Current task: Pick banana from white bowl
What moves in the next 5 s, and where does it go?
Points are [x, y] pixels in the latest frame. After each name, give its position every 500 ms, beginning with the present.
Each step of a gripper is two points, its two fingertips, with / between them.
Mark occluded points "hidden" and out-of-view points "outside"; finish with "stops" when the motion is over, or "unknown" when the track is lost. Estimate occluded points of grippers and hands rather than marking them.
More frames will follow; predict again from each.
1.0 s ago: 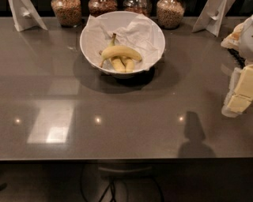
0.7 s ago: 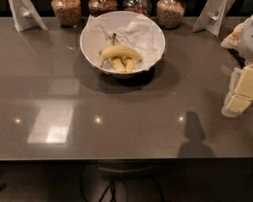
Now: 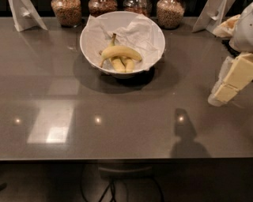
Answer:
robot gripper: [214, 103]/[214, 33] [186, 78]/[195, 11] [165, 60]/[178, 0] [155, 60]/[168, 0] [136, 57]/[144, 2] [128, 53]/[134, 7] [125, 49]/[129, 20] [124, 49]/[127, 32] [124, 54]/[125, 36] [123, 57]/[124, 40] [123, 62]/[124, 43]

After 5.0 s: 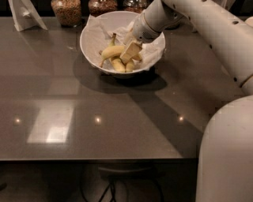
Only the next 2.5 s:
yellow banana: [121, 53] [121, 53] [121, 53] [121, 47] [122, 42] [123, 38]
robot gripper: [123, 62]/[124, 43] [122, 61]/[123, 45] [123, 60]/[123, 46] [124, 54]/[125, 40] [126, 48]/[127, 35] [126, 44]/[128, 31]

